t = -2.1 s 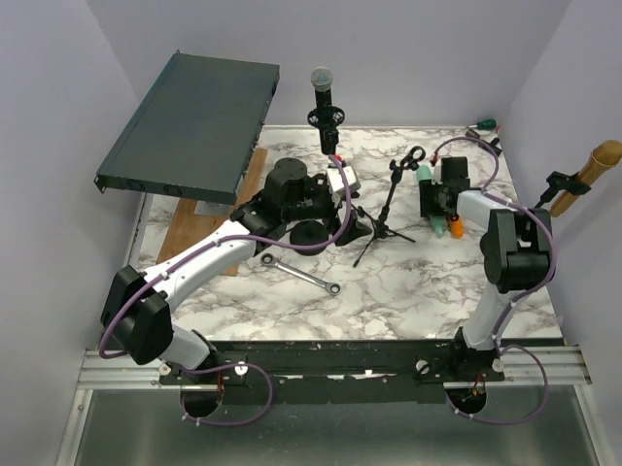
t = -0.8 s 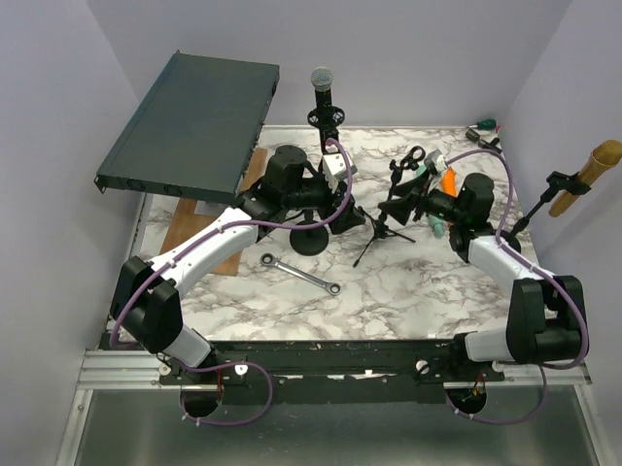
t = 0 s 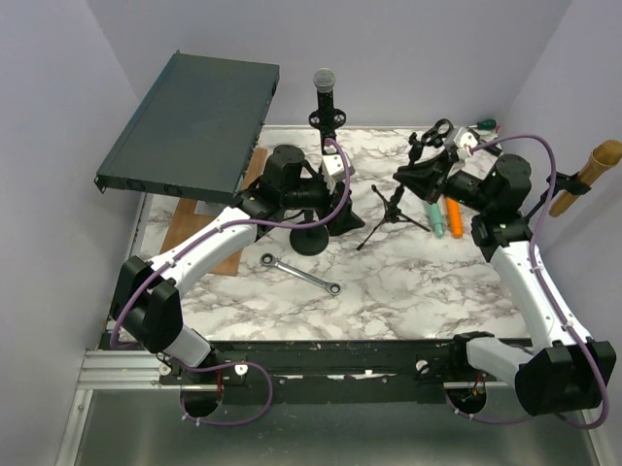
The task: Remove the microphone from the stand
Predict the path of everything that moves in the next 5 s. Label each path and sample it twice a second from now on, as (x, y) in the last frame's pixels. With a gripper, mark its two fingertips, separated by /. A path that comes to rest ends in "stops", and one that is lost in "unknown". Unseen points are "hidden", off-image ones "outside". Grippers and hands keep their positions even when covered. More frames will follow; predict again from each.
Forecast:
black tripod stand with ring clip: (404, 183) (392, 200) (381, 213) (375, 217) (370, 220) (361, 202) (355, 188) (355, 186) stops
robot's left gripper: (353, 194)/(365, 223) (364, 200)/(364, 235) (378, 221)/(367, 252) (375, 249)/(370, 257) (371, 251)/(369, 255) (362, 224)/(363, 228) (356, 216)/(358, 219) stops
robot's right gripper: (394, 173)/(397, 170) (388, 193)/(388, 189) (366, 210)/(365, 206) (362, 215)/(361, 210) (362, 217)/(358, 189) (362, 211)/(367, 181) (357, 209)/(361, 191) (357, 205)/(358, 200) (358, 204)/(360, 196) (362, 209)/(377, 174) (368, 193)/(378, 174)

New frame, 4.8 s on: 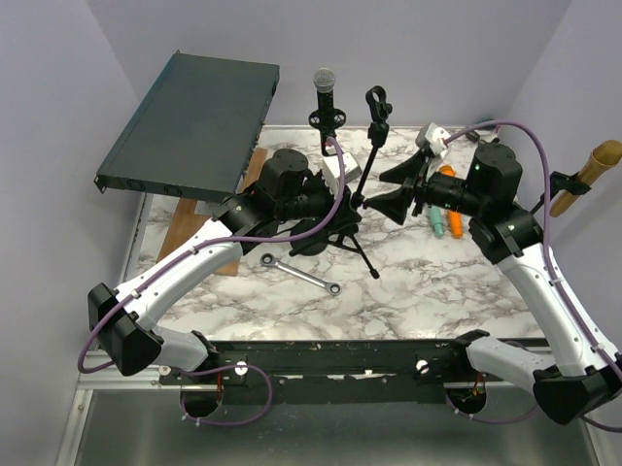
robot's right gripper: (367, 199)/(380, 176) (363, 200)/(370, 184) (363, 201)/(364, 196) (364, 193)/(365, 191) (371, 196)/(375, 183) (386, 186)/(405, 158) (370, 201)/(379, 186) (368, 206)/(371, 198) (370, 195)/(371, 193) (371, 198)/(380, 176) (390, 161)/(416, 133)

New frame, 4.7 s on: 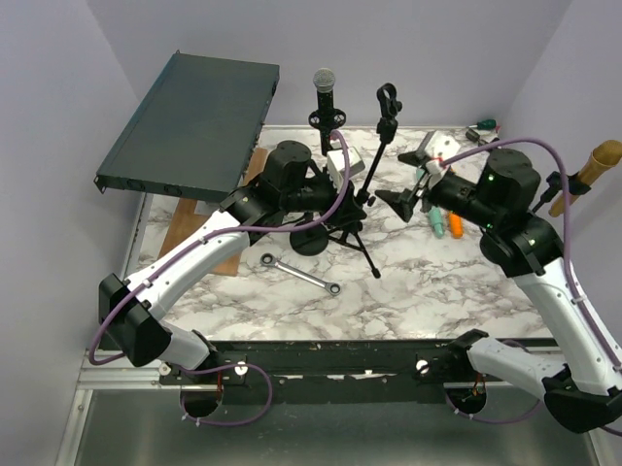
black tripod stand with ring clip: (366, 184) (363, 194) (357, 203) (352, 215) (354, 213) (357, 212) (358, 214) (362, 215) (368, 212) (376, 199) (383, 179)
robot's left gripper: (365, 210)/(367, 214) (359, 222)/(361, 226) (355, 224)/(357, 229) (353, 225)/(355, 229) (362, 212)/(364, 216) (366, 210)/(368, 214) (369, 214)/(371, 218) (370, 214)/(373, 219) (370, 215)/(372, 220) (369, 199)/(381, 231) (358, 205)/(369, 239)
robot's right gripper: (377, 190)/(398, 156) (392, 143)/(416, 121) (383, 142)/(386, 138) (377, 176)/(378, 175) (373, 193)/(379, 184) (368, 203)/(376, 191) (367, 201)/(372, 194) (367, 201)/(371, 195) (369, 200)/(373, 196) (387, 183)/(393, 179) (402, 147)/(410, 142)

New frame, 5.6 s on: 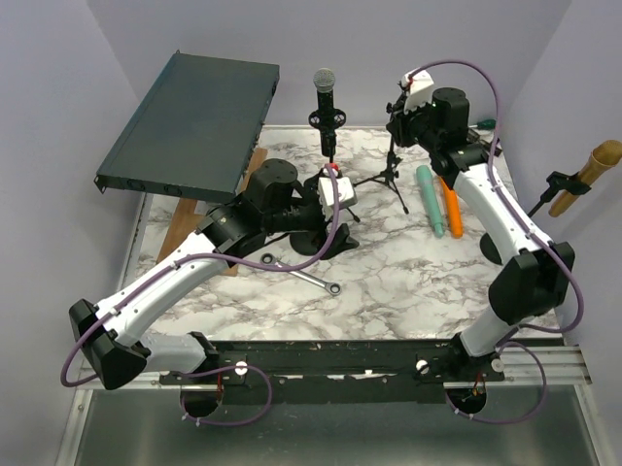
robot's left gripper: (349, 208)/(360, 244) (344, 211)/(354, 247) (341, 210)/(351, 246) (336, 207)/(348, 243) (312, 189)/(332, 224) (288, 177)/(314, 210) (285, 181)/(309, 214) stops
robot's right gripper: (389, 124)/(397, 121) (391, 120)/(399, 118) (386, 151)/(393, 149) (375, 173)/(402, 164) (387, 156)/(419, 144) (379, 129)/(410, 110) (336, 129)/(358, 112) (317, 154)/(338, 139) (318, 145)/(338, 134) (322, 140)/(329, 136) (324, 137)/(331, 132)

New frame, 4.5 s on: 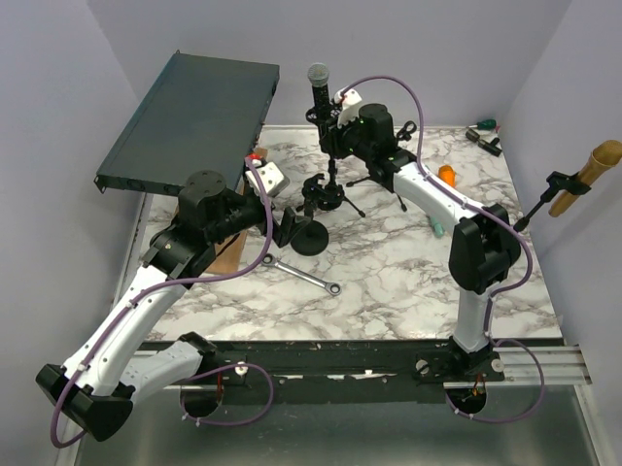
black microphone with silver head: (322, 105) (324, 104) (332, 75) (344, 38) (362, 53) (378, 119) (365, 181) (357, 196) stops
black tripod stand with shock mount: (330, 162) (335, 160) (341, 136) (352, 104) (377, 124) (398, 187) (389, 237) (384, 244) stops
robot's left gripper: (286, 185)/(310, 218) (285, 185)/(309, 218) (285, 185)/(309, 217) (284, 184)/(309, 217) (288, 179)/(311, 213) (292, 181)/(313, 219) (299, 186)/(317, 224) (322, 179)/(339, 210) (339, 180)/(354, 207) (355, 190)/(363, 202) (360, 189)/(364, 196)
robot's right gripper: (322, 140)/(329, 136) (323, 137)/(331, 133) (329, 109)/(337, 105) (338, 65)/(347, 60) (362, 86)/(371, 80) (388, 158)/(396, 151) (372, 213)/(377, 206) (371, 228)/(375, 219) stops

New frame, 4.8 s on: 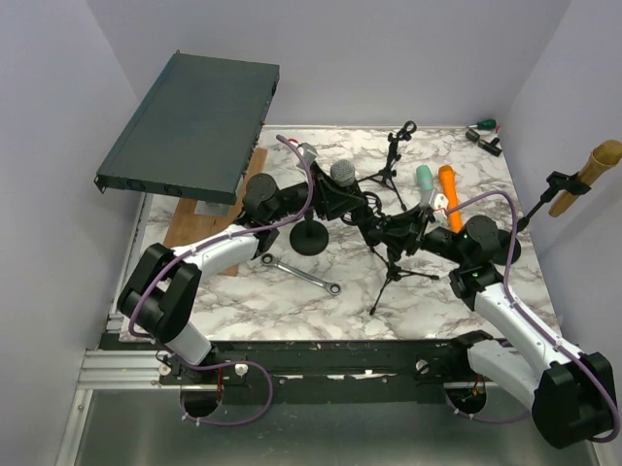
black microphone with silver head: (357, 200) (354, 195) (351, 181) (344, 155) (335, 145) (330, 149) (344, 145) (356, 145) (388, 138) (449, 132) (469, 164)
black tripod stand with shock mount: (386, 247) (378, 239) (373, 233) (373, 230) stops
robot's left gripper: (359, 191)/(363, 198) (359, 184)/(364, 192) (352, 184)/(358, 194) (344, 132)/(351, 148) (335, 138)/(342, 154) (330, 142)/(338, 157) (348, 139)/(355, 152) (354, 142)/(360, 155) (337, 131)/(354, 166) (297, 160)/(319, 201) (287, 179)/(308, 220)
robot's right gripper: (372, 228)/(375, 220) (376, 224)/(380, 216) (376, 226)/(379, 217) (380, 221)/(385, 213) (380, 239)/(396, 213) (393, 199)/(410, 165) (352, 184)/(361, 150) (337, 177)/(340, 160) (369, 156)/(379, 142) (434, 148)/(451, 145) (455, 178)/(470, 177)

